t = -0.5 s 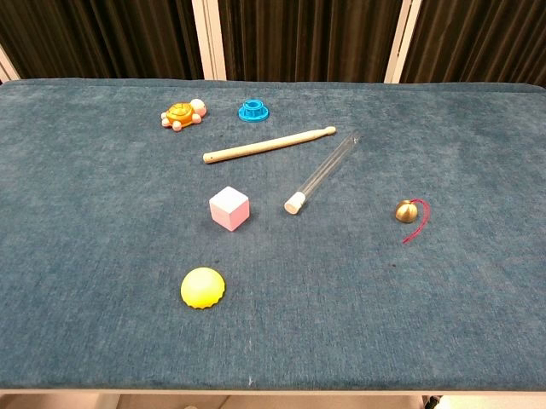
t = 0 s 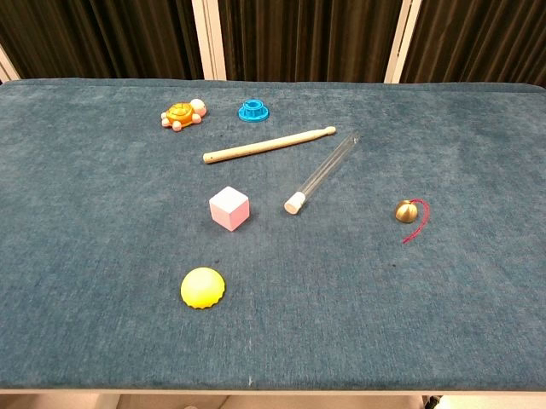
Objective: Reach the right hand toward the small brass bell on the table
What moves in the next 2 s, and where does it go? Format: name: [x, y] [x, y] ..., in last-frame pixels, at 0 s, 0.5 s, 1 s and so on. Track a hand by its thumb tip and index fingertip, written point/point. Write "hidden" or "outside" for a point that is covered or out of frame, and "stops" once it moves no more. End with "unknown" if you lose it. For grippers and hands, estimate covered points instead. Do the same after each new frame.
right robot hand: outside outside [483, 203]/[453, 163] [429, 215]/[405, 184] [413, 220]/[396, 196]

